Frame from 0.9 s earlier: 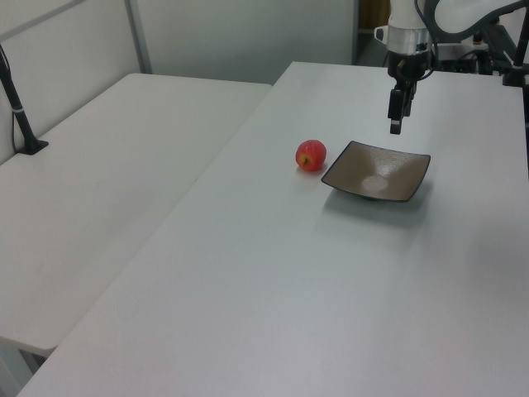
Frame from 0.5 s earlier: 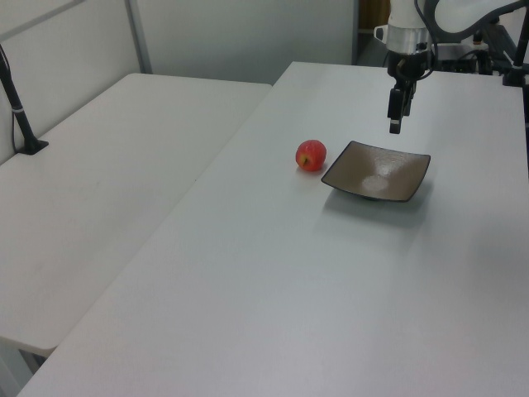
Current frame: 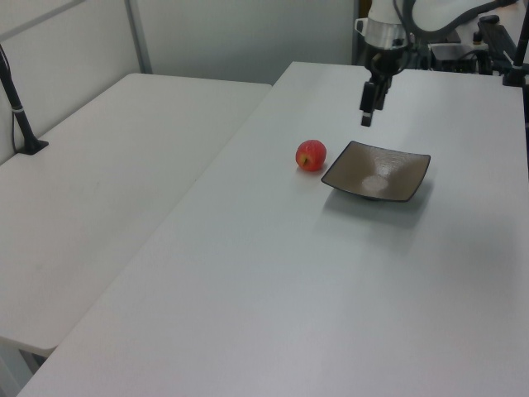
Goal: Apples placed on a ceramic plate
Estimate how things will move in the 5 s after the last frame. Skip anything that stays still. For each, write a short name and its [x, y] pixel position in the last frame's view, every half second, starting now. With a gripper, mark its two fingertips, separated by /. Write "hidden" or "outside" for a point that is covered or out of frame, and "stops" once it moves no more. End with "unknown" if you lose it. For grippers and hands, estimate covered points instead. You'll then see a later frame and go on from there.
red apple: [311, 156] [311, 156] [311, 156] [311, 155] [312, 154] [312, 153] [312, 152] [311, 129] [340, 138] [370, 160] [385, 170]
gripper: [379, 111]/[367, 126] [340, 115]/[322, 128] [329, 122]/[313, 139] [328, 131]/[312, 150] [325, 136]/[309, 154] [323, 140]/[307, 159] [319, 145]/[307, 159] [317, 122]/[304, 135] [348, 127]/[336, 141] [360, 136]/[347, 158] [366, 132]/[351, 151]

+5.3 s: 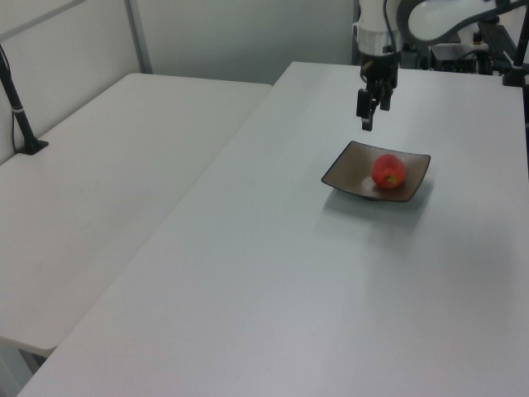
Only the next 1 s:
red apple: [388, 171] [386, 173] [376, 170]
gripper: [384, 111]/[367, 129] [401, 91]/[390, 106] [401, 95]/[391, 111]

